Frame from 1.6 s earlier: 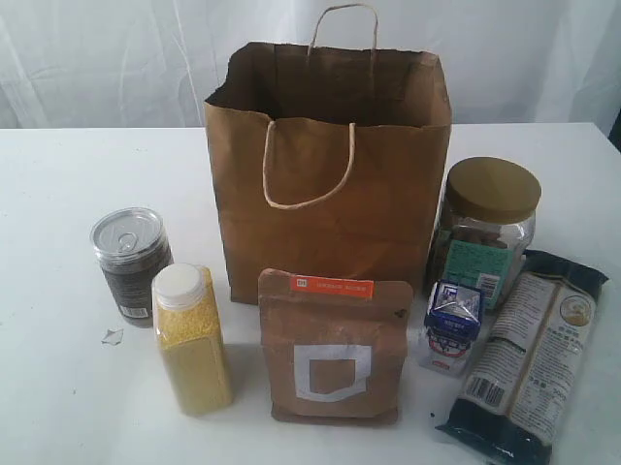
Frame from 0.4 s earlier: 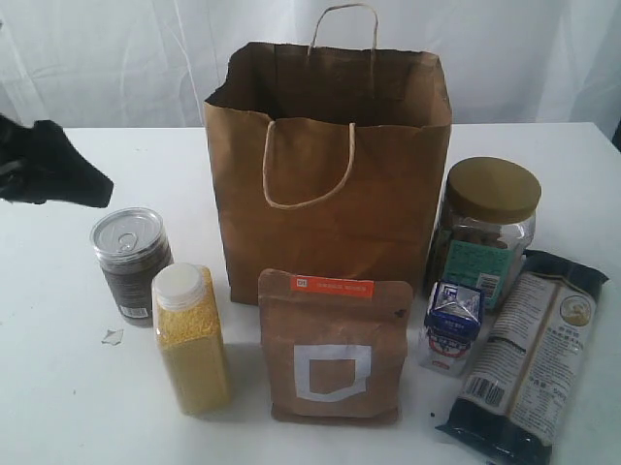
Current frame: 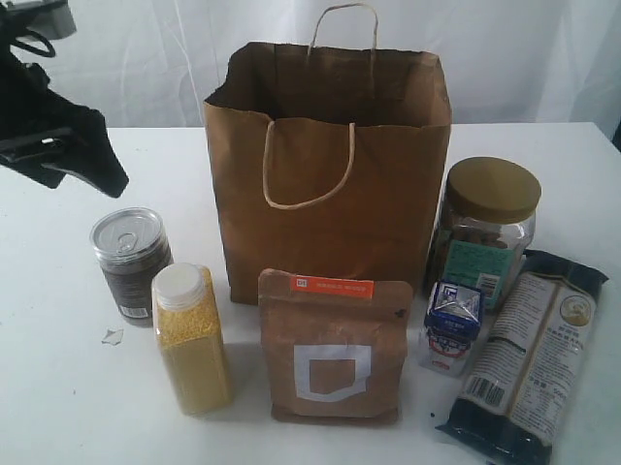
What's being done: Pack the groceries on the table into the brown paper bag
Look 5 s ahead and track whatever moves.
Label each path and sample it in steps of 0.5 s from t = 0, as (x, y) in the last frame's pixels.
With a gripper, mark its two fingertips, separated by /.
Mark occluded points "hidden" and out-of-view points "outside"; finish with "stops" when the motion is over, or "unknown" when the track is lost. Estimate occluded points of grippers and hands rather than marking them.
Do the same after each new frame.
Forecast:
dark can with silver lid: (134, 266) (134, 266) (134, 266) (133, 266) (130, 264) (101, 198) (100, 46) (177, 7) (227, 24) (266, 41) (289, 57)
robot's left gripper: (61, 184)/(130, 185) (83, 219)/(157, 221) (101, 229)/(171, 235) (96, 240)/(166, 254) (102, 250)/(163, 262) (63, 195)/(129, 211) outside outside outside outside (263, 12)/(318, 29)

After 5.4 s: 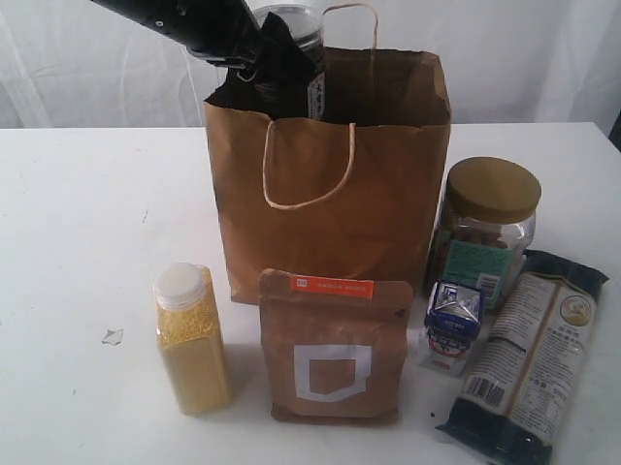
dark can with silver lid: (289, 70) (286, 84) (281, 97) (281, 103) (281, 104) (281, 104) (282, 108) (284, 133) hidden hidden hidden
brown paper bag: (328, 174) (328, 174) (327, 174) (323, 173) (321, 172) (320, 172) (320, 172) (321, 172) (306, 176) (300, 176) (300, 176)
robot's left gripper: (265, 42)/(317, 62) (267, 60)/(316, 80) (255, 71)/(304, 96) (255, 78)/(304, 101) (256, 79)/(306, 99) (255, 78)/(306, 99) (256, 77)/(307, 97) (255, 77)/(308, 95) (251, 68)/(318, 83) (231, 44)/(301, 64) (154, 8)/(235, 28)

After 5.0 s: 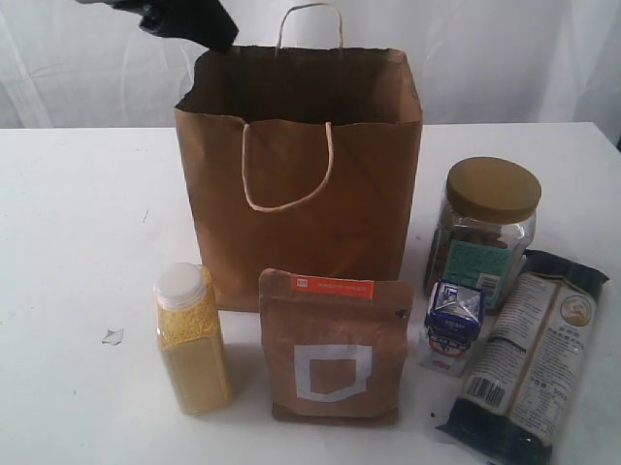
yellow grain bottle with white cap: (191, 339) (191, 339) (191, 339) (191, 339) (191, 339) (191, 339) (152, 345) (138, 347) (87, 186) (93, 60) (139, 31)
robot's left gripper: (154, 8)/(235, 28) outside outside/(90, 219) (70, 289)/(164, 247) (125, 305)/(219, 272) (156, 316)/(247, 288) (123, 342)/(186, 336) (111, 341)/(172, 343) (44, 177)/(113, 185) outside outside

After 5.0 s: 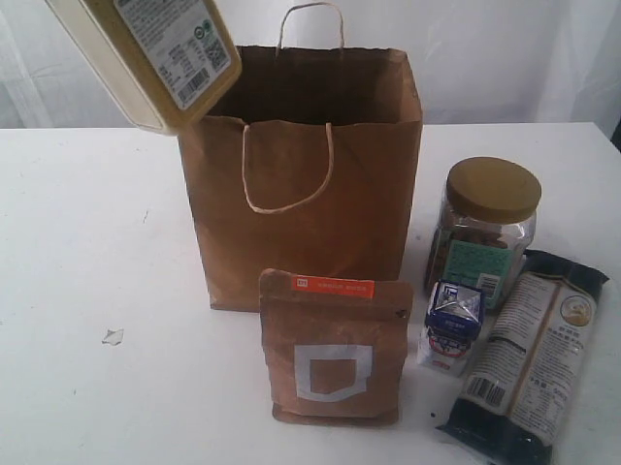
yellow grain bottle with white cap: (139, 31) (215, 10) (250, 16) (269, 47) (279, 74) (290, 101) hidden hidden hidden hidden hidden
brown paper bag: (300, 176) (300, 176) (300, 176) (300, 176) (300, 176) (300, 176) (309, 177) (325, 178) stops
robot's left gripper: outside outside outside (237, 0)/outside (264, 39)/(311, 40) (275, 83)/(318, 89) (287, 65)/(353, 63) (279, 66)/(333, 70) (203, 19)/(258, 36) outside outside

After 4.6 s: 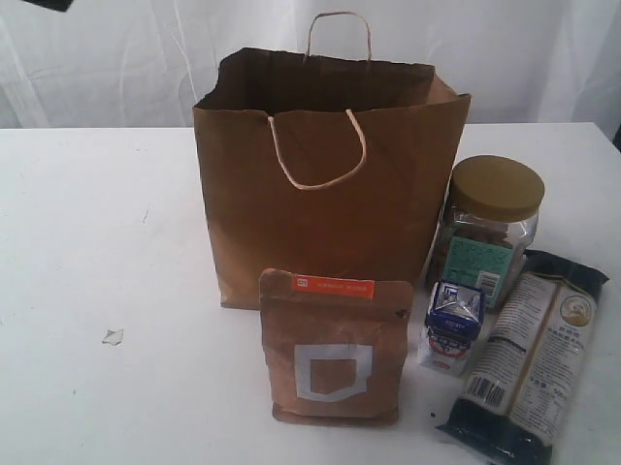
robot's left gripper: outside outside outside outside/(10, 213) outside/(48, 271) outside outside outside outside stops

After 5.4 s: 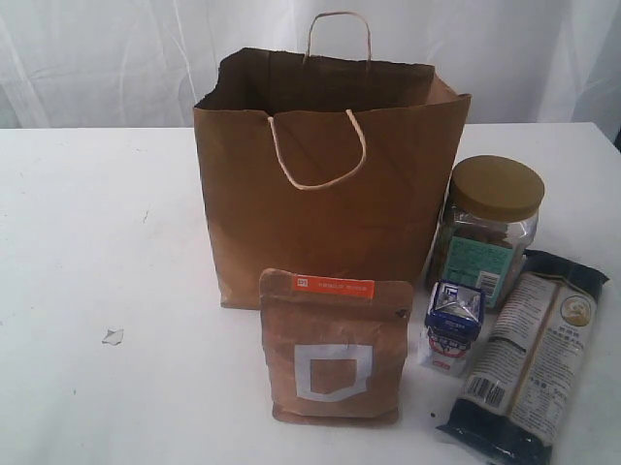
clear jar with gold lid: (485, 232) (485, 232) (485, 232) (484, 232) (484, 232) (489, 229) (496, 221) (493, 218) stops
robot's right gripper: outside outside (554, 179)/outside (456, 218)/(525, 213) (461, 205)/(530, 191) (466, 202)/(532, 181) (510, 195)/(579, 174) (474, 206)/(544, 182) (446, 268)/(510, 257) (450, 266)/(513, 265) (457, 246)/(521, 247)

